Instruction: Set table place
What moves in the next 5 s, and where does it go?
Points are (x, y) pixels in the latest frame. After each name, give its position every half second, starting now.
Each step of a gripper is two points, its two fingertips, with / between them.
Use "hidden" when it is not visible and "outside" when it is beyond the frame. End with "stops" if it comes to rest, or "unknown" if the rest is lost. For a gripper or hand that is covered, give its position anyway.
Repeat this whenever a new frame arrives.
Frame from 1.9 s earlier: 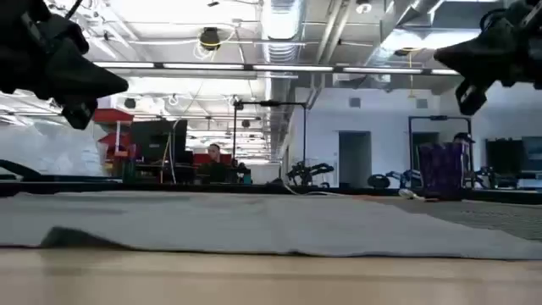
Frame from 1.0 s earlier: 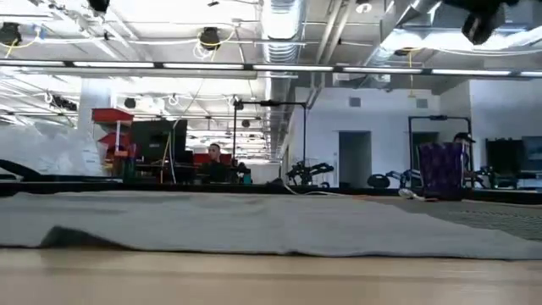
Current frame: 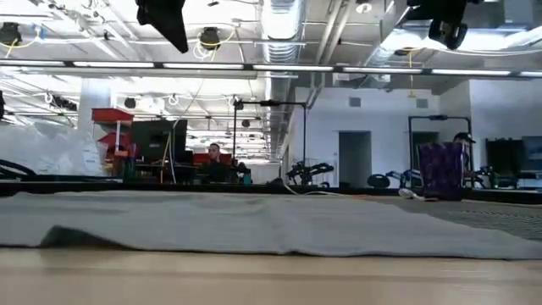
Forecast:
left gripper: (185, 53)/(187, 49) (180, 63)/(183, 60) (124, 129)/(128, 127) (122, 148)/(125, 146) (114, 162)/(117, 160) (101, 182)/(106, 180) (101, 181)/(113, 180) (101, 180)/(120, 179) (101, 180)/(126, 179) (101, 180)/(128, 180) (97, 185)/(127, 184)
right gripper: (406, 3)/(405, 18) (352, 43)/(353, 54) (339, 94)/(342, 103) (336, 106)/(340, 113) (333, 113)/(338, 121) (325, 107)/(329, 116) (322, 103)/(325, 111) (319, 98)/(322, 106) (318, 97)/(321, 104) (315, 129)/(319, 136) (313, 147)/(318, 153)

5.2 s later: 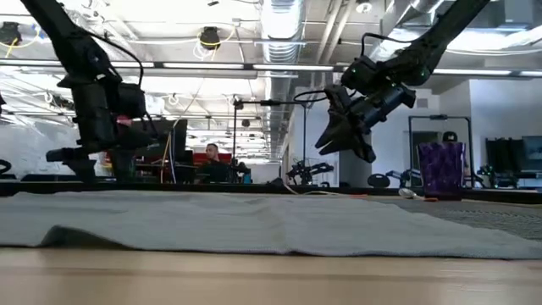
gray cloth napkin: (235, 222) (235, 222) (234, 222) (227, 218) (208, 208) (198, 199) (215, 192) (213, 190) (242, 207) (251, 211) (252, 212)
left gripper: (93, 188)/(125, 187) (103, 190)/(128, 188) (116, 186)/(120, 185) (133, 163)/(136, 161) (158, 134)/(161, 132) (182, 104)/(185, 103) (207, 81)/(210, 80) (267, 92)/(270, 91) (328, 122)/(333, 118) (334, 140)/(346, 126) (238, 153)/(250, 142)
right gripper: (315, 147)/(320, 153) (314, 145)/(319, 152) (312, 133)/(316, 140) (322, 104)/(326, 112) (334, 89)/(336, 97) (343, 76)/(345, 86) (343, 76)/(345, 86) (344, 75)/(345, 85) (348, 69)/(350, 79) (355, 60)/(357, 72) (363, 56)/(364, 71)

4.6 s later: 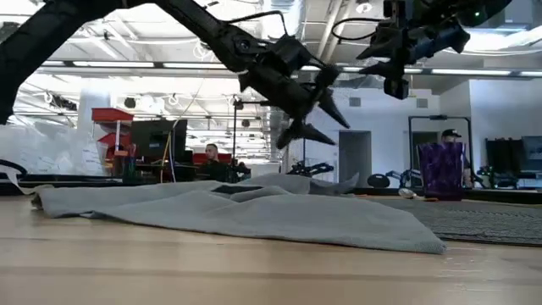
gray cloth napkin: (252, 212) (252, 212) (252, 212) (252, 212) (252, 212) (252, 212) (252, 212) (252, 212) (232, 202) (244, 180) (276, 185)
left gripper: (335, 144)/(349, 128) (214, 155)/(226, 145) (92, 166)/(103, 163) (43, 182)/(56, 180) (56, 194)/(68, 190) (70, 204)/(83, 199) (54, 216)/(71, 209) (53, 217)/(63, 214) (107, 131)/(114, 129) (246, 40)/(251, 37) (349, 44)/(355, 38)
right gripper: (357, 58)/(358, 71) (365, 56)/(366, 71) (373, 54)/(374, 70) (374, 44)/(373, 61) (375, 39)/(372, 56) (376, 38)/(373, 56) (376, 38)/(373, 56) (374, 37)/(371, 55) (371, 34)/(368, 52) (373, 44)/(372, 62) (378, 81)/(378, 97)

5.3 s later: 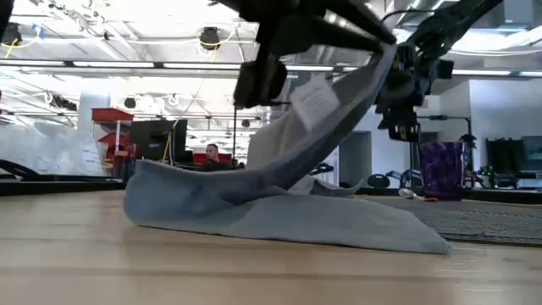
gray cloth napkin: (283, 183) (283, 183) (283, 183) (283, 183) (283, 183) (275, 176) (247, 161) (237, 151) (250, 142) (246, 126) (239, 115)
left gripper: (386, 50)/(395, 42) (384, 59)/(391, 51) (384, 59)/(391, 51) (384, 59)/(391, 51) (383, 61)/(391, 52) outside outside outside outside outside outside
right gripper: (376, 112)/(379, 128) (369, 146)/(376, 160) (362, 167)/(369, 181) (359, 178)/(364, 191) (350, 180)/(353, 187) (335, 137)/(337, 140) (322, 122)/(324, 125) (307, 91)/(309, 94) (298, 49)/(300, 52) (302, 23)/(304, 27) (308, 11)/(310, 14)

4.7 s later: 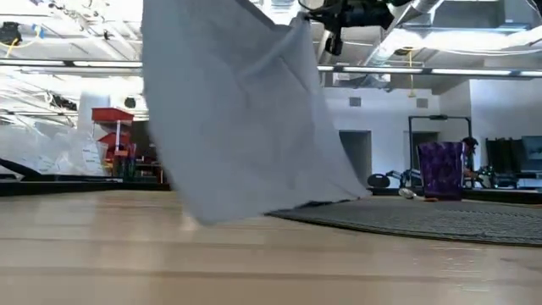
gray cloth napkin: (242, 119) (237, 112) (232, 105) (237, 101) (243, 95) (244, 90) (242, 110) (196, 121) (197, 124) (197, 130) (195, 137)
left gripper: outside outside outside outside outside outside outside (85, 3)/(90, 1) (87, 13)/(92, 10) (110, 20)/(115, 17) (132, 26)/(137, 24)
right gripper: (305, 14)/(307, 18) (311, 8)/(312, 12) (317, 3)/(318, 6) (316, 0)/(317, 2) (316, 0)/(318, 0) (315, 0)/(317, 0) (296, 19)/(297, 22) (282, 60)/(284, 64) (279, 63)/(280, 66) (288, 72)/(289, 75) (301, 85)/(303, 88)

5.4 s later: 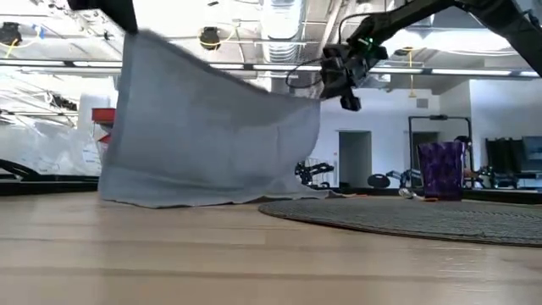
gray cloth napkin: (198, 136) (199, 164) (211, 153) (224, 141) (240, 131) (273, 128) (305, 124) (282, 132) (246, 143) (237, 151) (246, 156)
left gripper: (132, 34)/(137, 31) (154, 103)/(159, 100) outside outside outside outside outside outside (158, 26)/(163, 24) (175, 33)/(180, 30) (203, 45)/(210, 42)
right gripper: (319, 97)/(322, 99) (332, 136)/(335, 138) (321, 103)/(323, 106) (310, 71)/(312, 75) (303, 44)/(305, 48) (311, 37)/(313, 40) (319, 30)/(321, 33) (320, 50)/(323, 53) (320, 77)/(323, 79) (331, 99)/(334, 102) (350, 119)/(352, 121)

